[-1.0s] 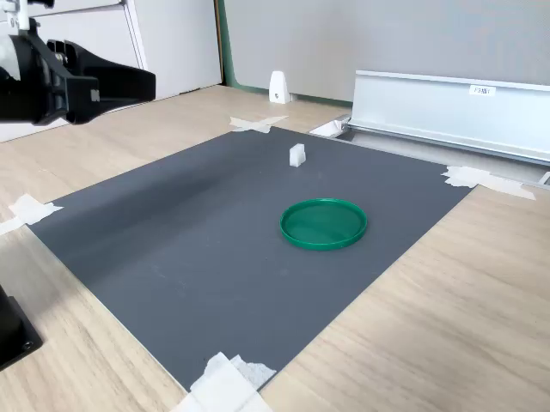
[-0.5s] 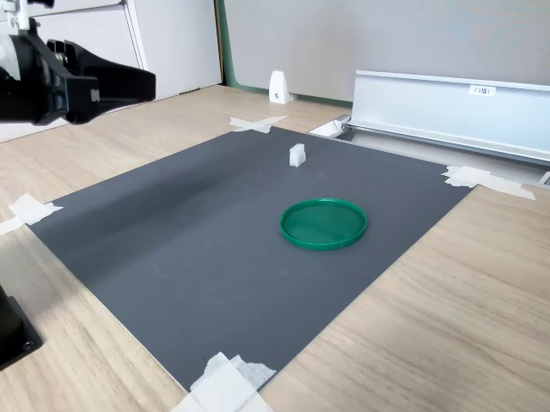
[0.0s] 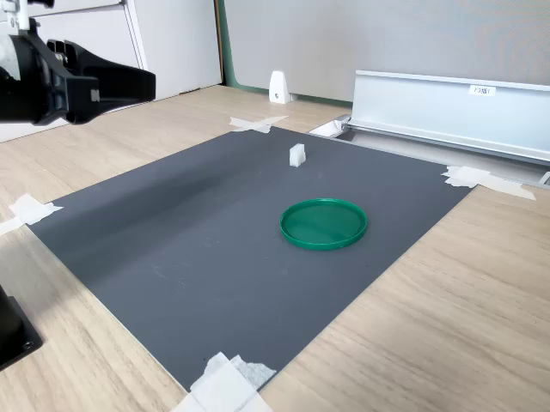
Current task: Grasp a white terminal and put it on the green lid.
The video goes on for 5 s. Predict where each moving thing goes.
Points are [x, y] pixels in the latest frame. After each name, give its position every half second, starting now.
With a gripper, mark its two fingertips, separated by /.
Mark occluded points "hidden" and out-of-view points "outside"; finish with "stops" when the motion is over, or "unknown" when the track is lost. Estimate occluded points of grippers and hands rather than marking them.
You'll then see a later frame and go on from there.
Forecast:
white terminal block: [297, 155] [297, 155] [297, 155] [297, 155] [297, 155] [297, 155] [297, 155] [297, 155] [297, 155] [293, 152] [275, 137]
gripper: [145, 84]/[145, 84] [145, 83]/[145, 83] [144, 80]/[144, 80] [153, 88]/[153, 88] [182, 71]/[182, 71] [246, 78]/[246, 78] [256, 104]/[297, 107] [265, 133]/[311, 139] [275, 150]/[317, 155] [287, 155]/[298, 157] [272, 131]/[279, 131]

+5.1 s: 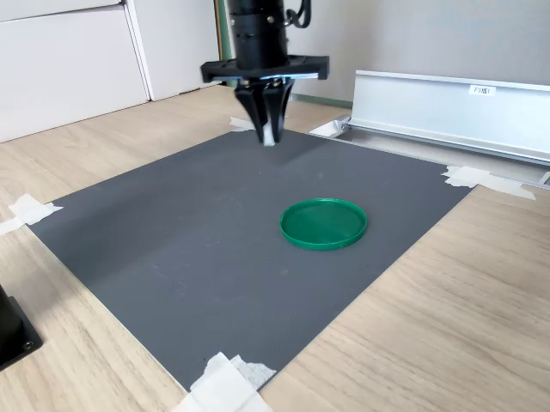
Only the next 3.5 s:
white terminal block: [272, 134] [295, 163] [319, 192] [318, 211] stops
gripper: [263, 141]/[270, 142] [307, 201]/[316, 204] [315, 193]/[324, 195] [301, 205]/[334, 213] [292, 194]/[354, 210] [281, 60]/[308, 55] outside [134, 67]/[134, 67]

